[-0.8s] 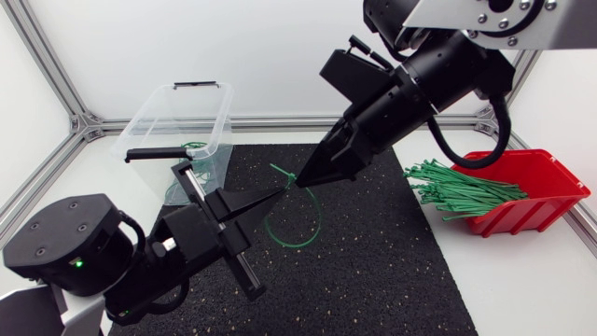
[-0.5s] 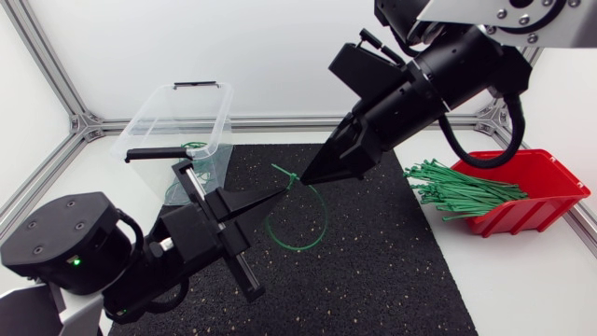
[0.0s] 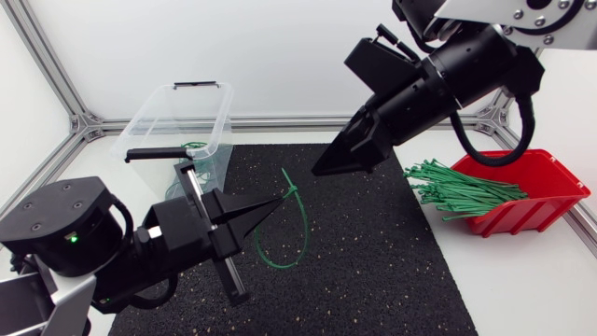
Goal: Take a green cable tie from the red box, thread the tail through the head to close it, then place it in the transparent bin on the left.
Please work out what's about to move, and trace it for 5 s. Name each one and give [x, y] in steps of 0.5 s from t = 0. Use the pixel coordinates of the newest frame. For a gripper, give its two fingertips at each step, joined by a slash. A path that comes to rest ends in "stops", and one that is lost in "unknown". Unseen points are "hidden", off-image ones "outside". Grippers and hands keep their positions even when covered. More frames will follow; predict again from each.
green cable tie: [283, 224] [271, 231] [275, 228] [277, 224] [277, 225] [280, 226] [279, 243] [266, 232] [266, 229] [267, 225] [271, 227]
robot's left gripper: [284, 202]/[284, 202] [275, 208]/[275, 208] [279, 206]/[279, 206] [282, 203]/[282, 203] [283, 203]/[283, 203] [284, 206]/[284, 206] [285, 218]/[285, 218] [271, 212]/[271, 212] [272, 213]/[272, 214] [275, 202]/[275, 202] [279, 205]/[279, 205]
robot's right gripper: [309, 175]/[320, 161] [305, 182]/[318, 168] [293, 179]/[307, 164] [277, 188]/[291, 172] [276, 189]/[286, 178] [270, 180]/[271, 179] [259, 171]/[259, 171] [259, 177]/[266, 169] [262, 183]/[278, 165] [272, 190]/[281, 179] [271, 181]/[272, 181]

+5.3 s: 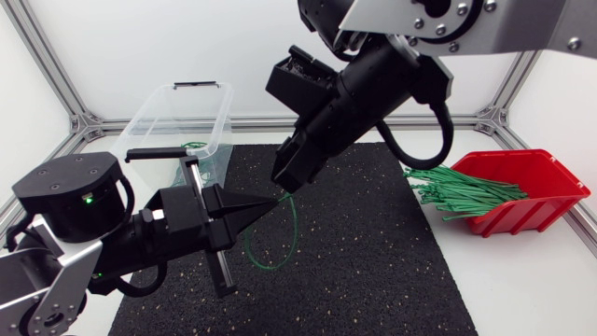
green cable tie: [273, 228] [271, 226] [268, 228] [267, 223] [269, 219] [271, 215] [273, 214] [278, 215] [266, 205] [250, 192] [235, 180]
robot's left gripper: [279, 205]/[279, 205] [277, 203]/[277, 203] [277, 205]/[277, 205] [273, 199]/[273, 199] [272, 191]/[272, 191] [273, 192]/[273, 192] [276, 199]/[276, 199] [281, 204]/[281, 204] [281, 204]/[281, 204] [277, 202]/[277, 202] [250, 176]/[250, 176]
robot's right gripper: [269, 183]/[275, 176] [274, 184]/[284, 170] [279, 190]/[283, 183] [279, 191]/[286, 180] [270, 179]/[280, 166] [271, 178]/[274, 173] [264, 180]/[265, 180] [257, 184]/[257, 184] [250, 184]/[250, 184] [250, 182]/[251, 180] [270, 180]/[285, 159]

